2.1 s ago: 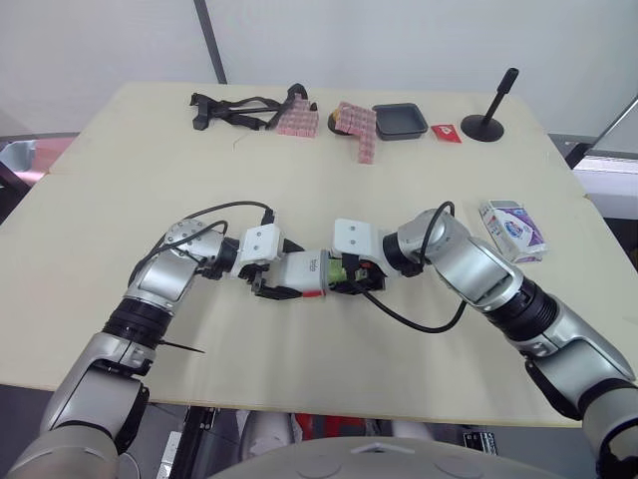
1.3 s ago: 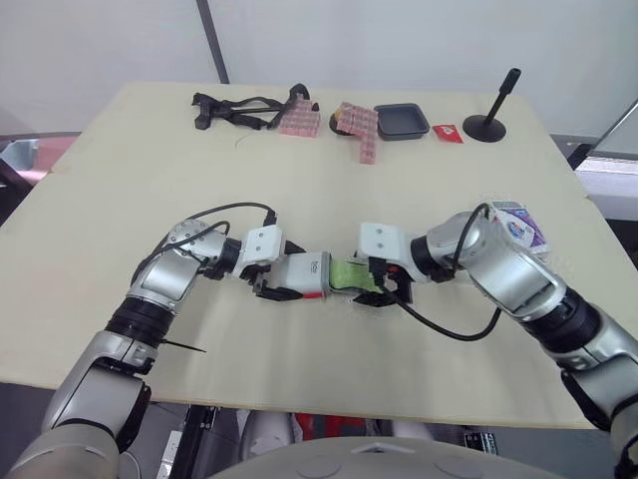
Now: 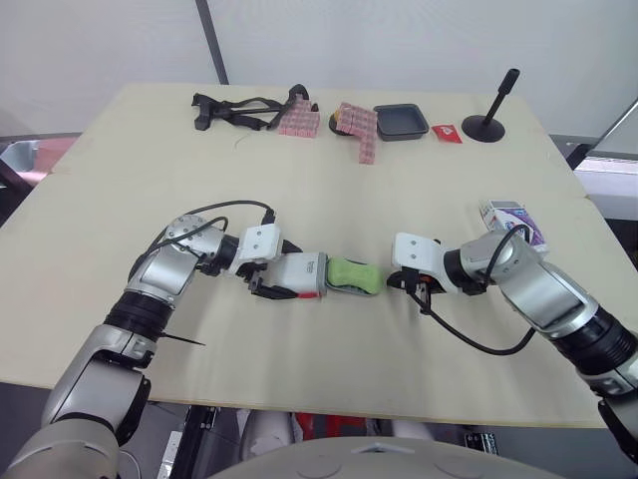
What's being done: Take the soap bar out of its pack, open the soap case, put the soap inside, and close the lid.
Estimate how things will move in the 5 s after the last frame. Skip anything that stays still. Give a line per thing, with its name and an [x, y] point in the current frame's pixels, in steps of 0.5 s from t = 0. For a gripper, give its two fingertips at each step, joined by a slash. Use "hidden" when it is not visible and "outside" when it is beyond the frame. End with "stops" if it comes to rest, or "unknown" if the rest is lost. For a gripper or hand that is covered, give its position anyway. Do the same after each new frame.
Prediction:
green soap bar: [355, 275] [344, 276] [333, 275] [315, 274] [314, 275] [337, 250] [343, 244] [344, 244] [351, 243] stops
white soap case with red loop: [298, 274] [297, 274] [296, 274] [299, 275] [304, 276] [329, 253] [334, 246] [335, 246] [341, 246] stops
left gripper: [303, 252]/[299, 295] [302, 252]/[298, 294] [301, 252]/[297, 294] [303, 253]/[300, 295] [306, 255]/[303, 298] [328, 232]/[332, 277] [334, 223]/[338, 269] [336, 223]/[340, 270] [343, 223]/[347, 270] stops
right gripper: [387, 279]/[387, 283] [371, 276]/[371, 280] [360, 272]/[360, 276] [347, 270]/[347, 273] [364, 255]/[364, 258] [397, 265]/[386, 284] [379, 259]/[365, 271] [371, 258]/[357, 268] [342, 250]/[330, 256] [343, 250]/[331, 254] [346, 253]/[334, 258]

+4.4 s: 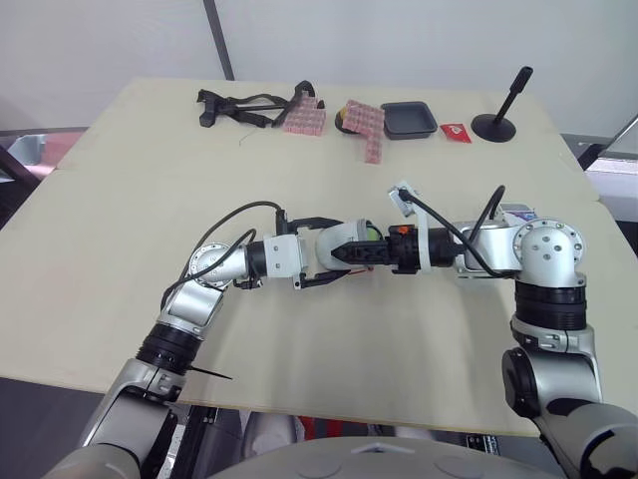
green soap bar: [351, 243] [350, 244] [349, 244] [349, 244] [349, 245] [353, 246] [367, 255] stops
white soap case with red loop: [343, 245] [342, 246] [341, 246] [341, 246] [341, 247] [344, 249] [361, 258] [369, 255] stops
left gripper: [345, 223]/[350, 270] [344, 223]/[349, 271] [343, 223]/[347, 271] [343, 224]/[347, 271] [343, 223]/[347, 273] [335, 226]/[339, 277] [331, 225]/[335, 269] [350, 232]/[356, 277] [366, 228]/[373, 273] [368, 232]/[375, 271] [370, 236]/[377, 269]
right gripper: [343, 249]/[330, 253] [346, 253]/[334, 258] [348, 256]/[337, 262] [349, 256]/[338, 262] [349, 256]/[338, 263] [351, 257]/[341, 264] [370, 246]/[362, 279] [374, 242]/[375, 274] stops

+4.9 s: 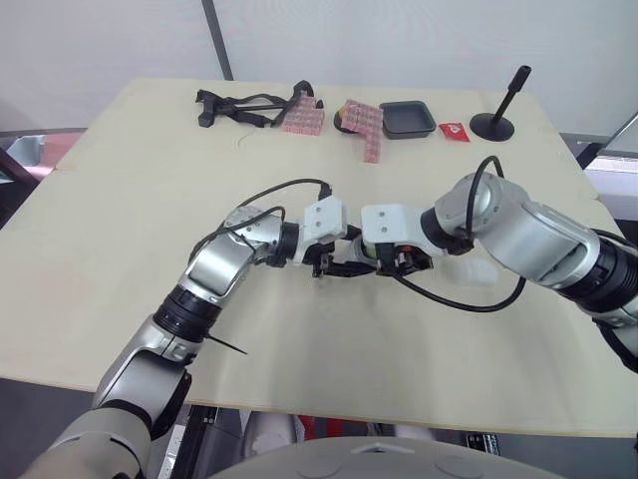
green soap bar: [372, 252] [370, 253] [367, 263] [354, 272] [344, 278] [346, 278] [350, 282] [354, 285] stops
white soap case with red loop: [369, 254] [367, 255] [365, 265] [353, 274] [344, 281] [346, 281] [349, 284] [353, 288] stops
left gripper: [370, 236]/[377, 269] [370, 237]/[377, 269] [364, 245]/[371, 278] [351, 254]/[358, 287] [341, 260]/[348, 293] [343, 260]/[349, 293] [346, 263]/[353, 297] [350, 266]/[357, 301] stops
right gripper: [374, 242]/[376, 273] [374, 242]/[375, 275] [371, 242]/[371, 285] [387, 246]/[384, 291] [402, 250]/[397, 295] [463, 250]/[453, 292] [532, 245]/[527, 289] [511, 239]/[514, 286] [475, 243]/[479, 286] [471, 251]/[472, 288] [471, 254]/[473, 284]

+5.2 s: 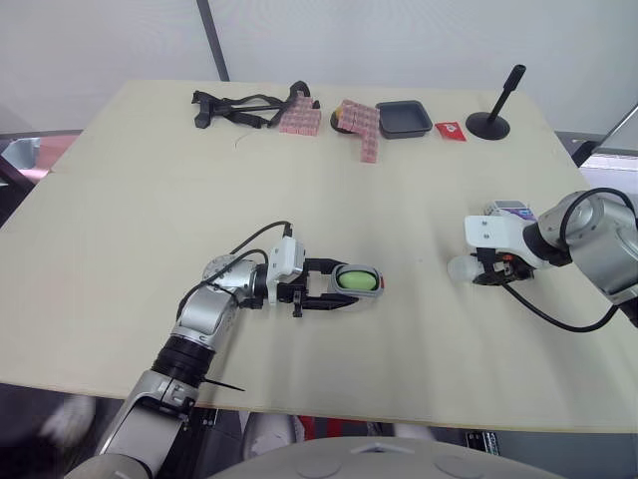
white soap case with red loop: [355, 287] [355, 287] [356, 282] [357, 276] [358, 274] [358, 274] [356, 275] stops
white soap case lid: [469, 269] [469, 269] [426, 264] [384, 259] [366, 258] [363, 258] [361, 258] [360, 260] [359, 262] stops
left gripper: [352, 264]/[359, 299] [352, 264]/[359, 299] [354, 260]/[361, 293] [355, 256]/[362, 287] stops
right gripper: [471, 254]/[473, 282] [471, 254]/[473, 282] [428, 247]/[431, 278] [385, 240]/[389, 274] [367, 238]/[371, 273] [365, 240]/[368, 273] [363, 241]/[365, 272] [362, 241]/[365, 274] [361, 239]/[366, 290] [360, 237]/[366, 297] [392, 243]/[394, 293]

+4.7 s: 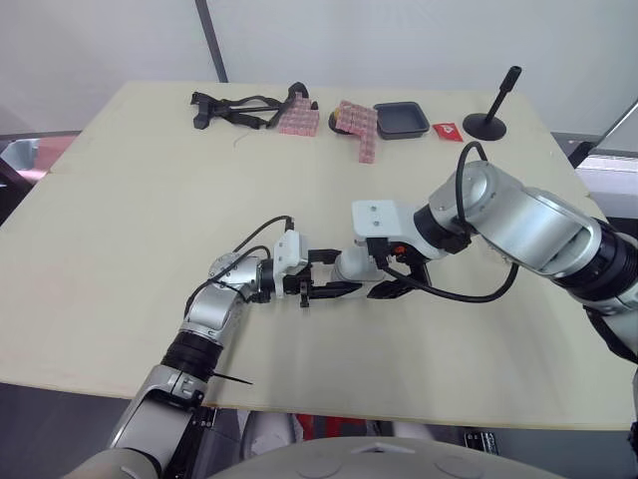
right gripper: [361, 237]/[367, 296] [413, 246]/[413, 290] [405, 261]/[405, 270] [391, 270]/[391, 272] [379, 262]/[379, 265] [376, 262]/[376, 265] stops

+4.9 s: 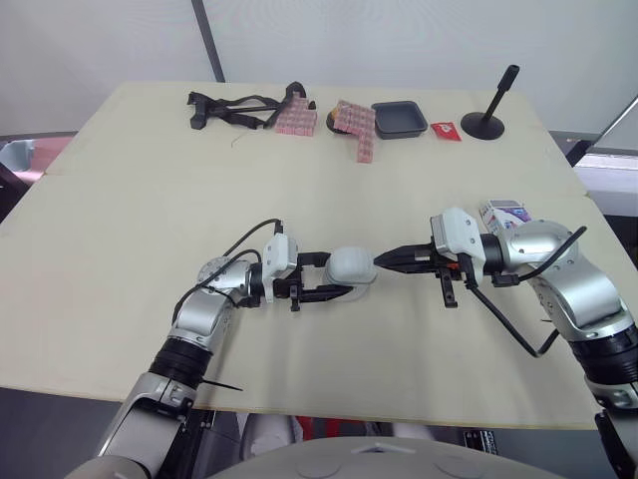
white soap case with red loop: [349, 278] [348, 278] [349, 279] [349, 279] [349, 280] [349, 280] [348, 280] [346, 286] [342, 296] [340, 302] [339, 303]
left gripper: [347, 257]/[354, 287] [346, 258]/[353, 288] [347, 258]/[354, 288] [347, 259]/[355, 289] [348, 259]/[355, 289] [347, 259]/[354, 289] [347, 259]/[354, 288] [346, 264]/[352, 287] [344, 273]/[350, 280] [346, 283]/[351, 290] [325, 267]/[334, 284]
right gripper: [373, 259]/[373, 262] [370, 258]/[370, 261] [363, 260]/[363, 263] [357, 257]/[357, 260] [357, 249]/[357, 255] [362, 240]/[362, 250] [368, 230]/[367, 245] [391, 240]/[393, 288] [396, 242]/[399, 297] stops

